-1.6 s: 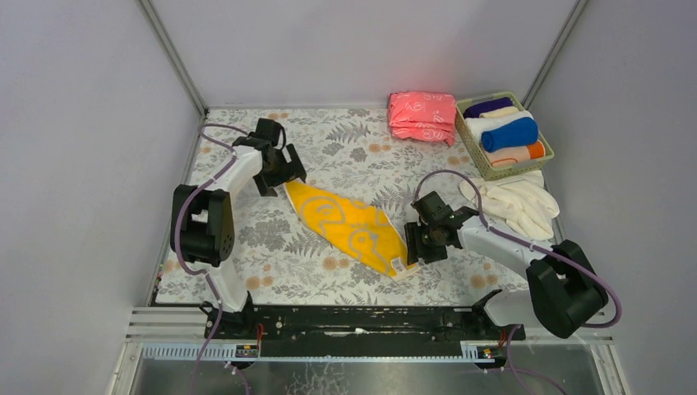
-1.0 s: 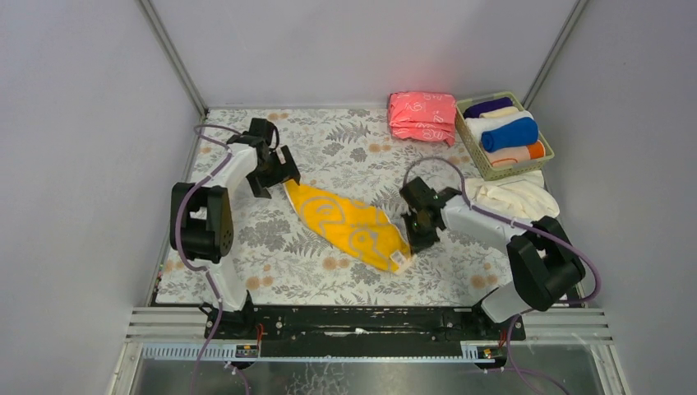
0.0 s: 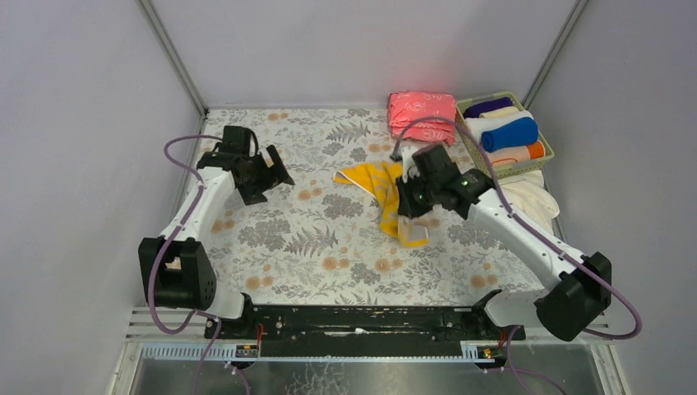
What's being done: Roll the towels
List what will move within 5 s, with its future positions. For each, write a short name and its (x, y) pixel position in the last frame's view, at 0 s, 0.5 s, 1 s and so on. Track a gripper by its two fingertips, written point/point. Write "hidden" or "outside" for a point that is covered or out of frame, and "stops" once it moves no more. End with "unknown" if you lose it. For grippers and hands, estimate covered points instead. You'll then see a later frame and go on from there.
yellow patterned towel: (387, 196) (386, 195) (386, 194) (388, 198) (388, 199) (373, 204) (356, 210) (344, 207) (333, 178) (349, 164) (367, 227)
robot's left gripper: (266, 198)/(292, 182) (316, 220)/(345, 215) (369, 241)/(398, 252) (392, 256)/(406, 271) (388, 255)/(392, 260) (346, 218)/(347, 218) (309, 207)/(310, 207) (302, 206)/(304, 206) (272, 146)/(273, 146) (275, 177)/(278, 177) (273, 240)/(296, 230)
robot's right gripper: (400, 211)/(400, 211) (405, 230)/(419, 227) (423, 218)/(442, 220) (442, 210)/(465, 220) (438, 209)/(461, 219) (426, 198)/(446, 207) (402, 187)/(418, 196) (387, 183)/(395, 193) (403, 131)/(403, 131) (418, 172)/(420, 173) (428, 230)/(441, 235)

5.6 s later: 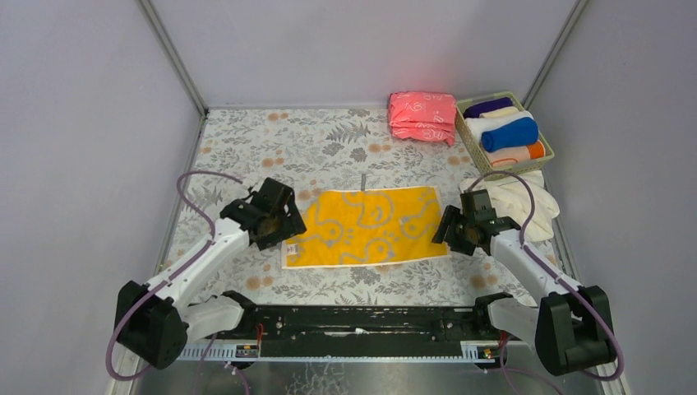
yellow patterned towel: (367, 227) (367, 227) (367, 227) (367, 227) (367, 227) (370, 227) (370, 184) (368, 211) (366, 218) (368, 210) (368, 219)
robot's left gripper: (275, 242)/(300, 230) (270, 268)/(291, 253) (268, 271)/(289, 257) (271, 272)/(286, 262) (277, 270)/(289, 263) (290, 262)/(291, 261) (271, 175)/(272, 174) (249, 185)/(250, 184) (276, 191)/(277, 190) (286, 180)/(287, 180) (282, 214)/(283, 214)
robot's right gripper: (433, 240)/(450, 247) (444, 252)/(457, 257) (447, 252)/(454, 255) (451, 253)/(451, 253) (450, 253)/(450, 253) (451, 250)/(451, 250) (469, 174)/(469, 174) (480, 179)/(480, 179) (454, 189)/(454, 189) (450, 175)/(450, 175) (450, 218)/(450, 218)

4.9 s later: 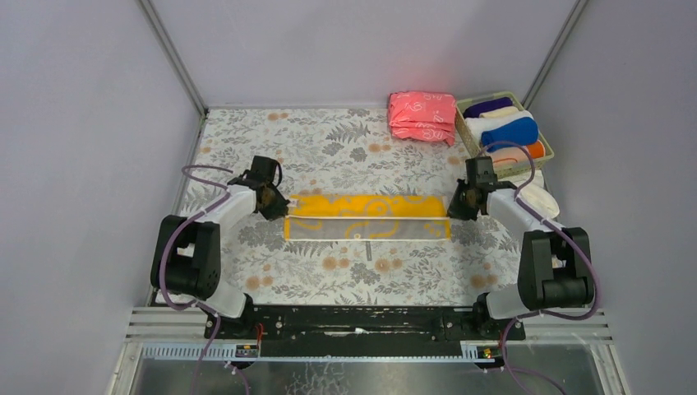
yellow patterned towel: (368, 218) (368, 221) (367, 223) (367, 223) (366, 225) (365, 226) (364, 227) (363, 228) (363, 228) (367, 227) (385, 223)
robot's left gripper: (283, 213)/(284, 212) (282, 226)/(283, 225) (281, 233)/(282, 232) (280, 231)/(281, 230) (280, 245)/(282, 243) (273, 230)/(284, 220) (288, 221)/(294, 216) (281, 224)/(294, 213) (268, 212)/(289, 199) (264, 214)/(286, 203) (264, 217)/(287, 206)
robot's right gripper: (450, 214)/(450, 214) (450, 234)/(450, 234) (449, 235)/(449, 235) (450, 235)/(450, 235) (450, 236)/(450, 236) (447, 213)/(461, 219) (429, 205)/(441, 210) (438, 207)/(453, 213) (437, 224)/(451, 227) (437, 227)/(446, 228) (468, 221)/(468, 221)

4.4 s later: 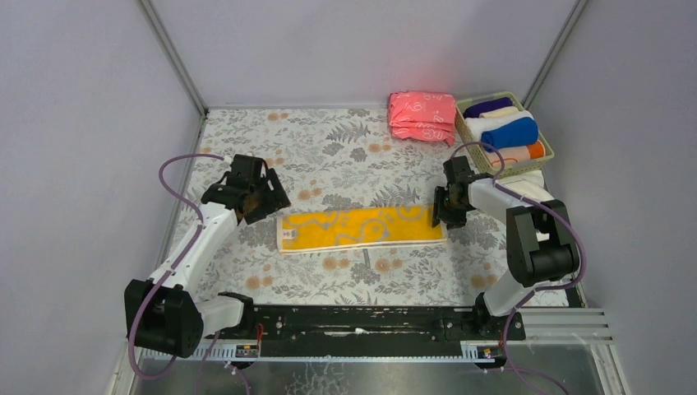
yellow patterned towel: (363, 228) (381, 224) (391, 222) (377, 225) (370, 226) (367, 227) (364, 228) (362, 229) stops
robot's left gripper: (264, 214)/(287, 203) (263, 215)/(286, 204) (274, 229)/(297, 216) (288, 235)/(312, 218) (303, 237)/(322, 224) (317, 237)/(322, 234) (320, 240)/(323, 238) (320, 240)/(324, 238) (302, 236)/(312, 229) (334, 221)/(347, 215) (319, 237)/(330, 229)
robot's right gripper: (434, 226)/(446, 228) (450, 226)/(450, 226) (460, 195)/(460, 195) (394, 207)/(394, 207) (360, 211)/(360, 211) (343, 222)/(343, 222) (335, 225)/(335, 225) (326, 232)/(330, 232) (336, 224)/(347, 222) (378, 219)/(389, 219) (387, 225)/(395, 228)

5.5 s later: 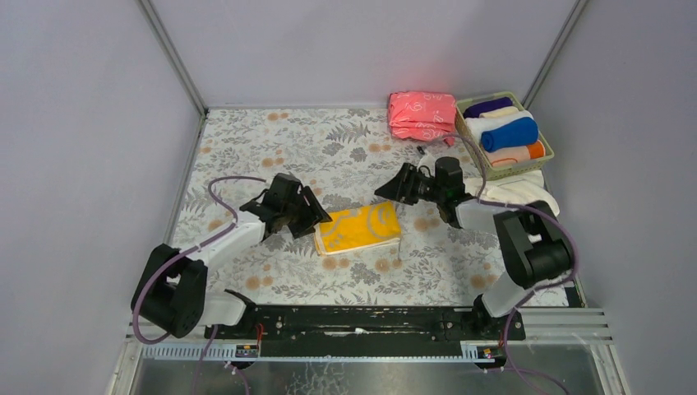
yellow patterned towel: (357, 228) (356, 232) (355, 235) (355, 237) (354, 237) (350, 234) (347, 232) (347, 232) (346, 230) (340, 226) (335, 232)
robot's left gripper: (315, 229)/(330, 218) (315, 235)/(327, 227) (320, 198)/(334, 191) (305, 199)/(323, 191) (323, 223)/(337, 220) (330, 195)/(352, 195) (306, 224)/(330, 217) (309, 257)/(330, 252) (310, 253)/(325, 248) (293, 237)/(309, 228) (278, 245)/(297, 229)
robot's right gripper: (376, 192)/(383, 195) (378, 209)/(385, 212) (373, 245)/(381, 248) (383, 228)/(395, 227) (389, 255)/(396, 254) (356, 263)/(365, 260) (359, 263)/(369, 252) (353, 270)/(357, 254) (354, 274)/(355, 262) (330, 260)/(330, 260) (328, 267)/(328, 267)

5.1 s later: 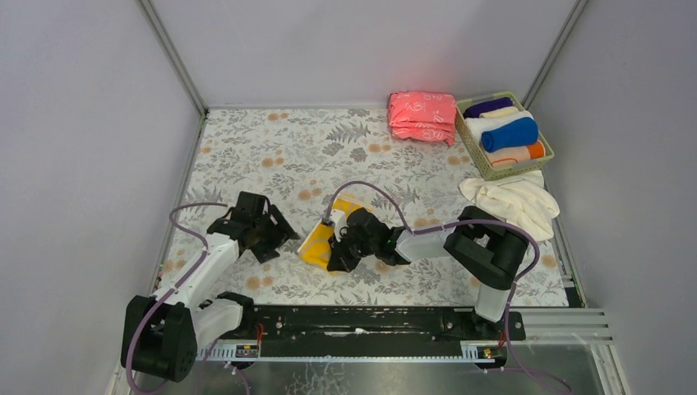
robot's left gripper: (280, 253)/(298, 237) (292, 261)/(309, 247) (299, 259)/(306, 252) (304, 254)/(305, 253) (305, 252)/(306, 251) (303, 248)/(304, 247) (296, 247)/(305, 240) (283, 248)/(303, 229) (290, 265)/(308, 248) (300, 254)/(313, 241) (306, 248)/(313, 240)
robot's right gripper: (328, 267)/(328, 267) (328, 268)/(328, 268) (327, 267)/(327, 267) (324, 269)/(328, 266) (317, 279)/(327, 266) (326, 270)/(326, 270) (334, 262)/(334, 262) (334, 259)/(334, 259) (334, 261)/(334, 261) (333, 260)/(333, 260) (333, 243)/(339, 241)

